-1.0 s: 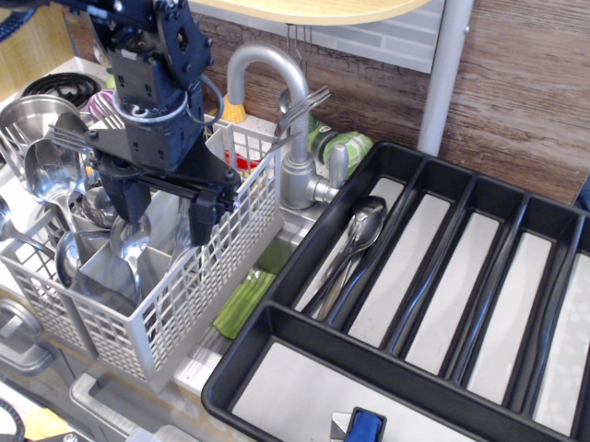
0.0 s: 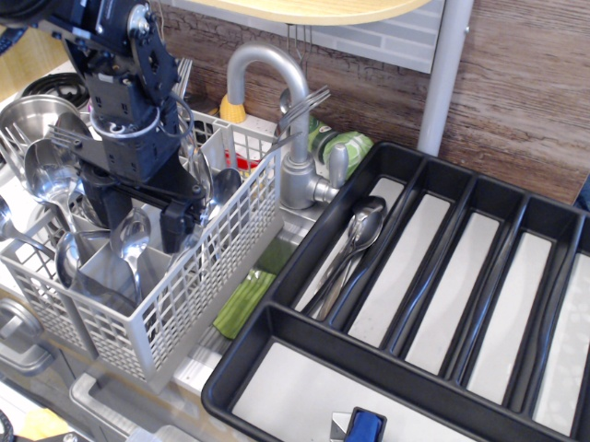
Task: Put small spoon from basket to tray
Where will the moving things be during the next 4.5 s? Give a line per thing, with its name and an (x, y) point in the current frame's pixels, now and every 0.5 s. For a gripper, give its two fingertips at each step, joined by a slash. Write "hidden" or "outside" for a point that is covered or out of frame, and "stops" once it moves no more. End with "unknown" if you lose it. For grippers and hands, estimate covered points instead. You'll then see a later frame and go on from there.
small metal spoon: (134, 259) (134, 259) (134, 259) (134, 262) (156, 251) (209, 208) (263, 165) (301, 159) (320, 189) (325, 224)
black robot gripper: (118, 232)/(169, 252) (110, 231)/(160, 251) (110, 230)/(159, 251) (117, 236)/(151, 252) (149, 220)/(160, 225) (206, 159)/(217, 165) (263, 99)/(274, 105) (300, 90)/(311, 96) (314, 130)/(325, 136) (321, 166)/(333, 172)

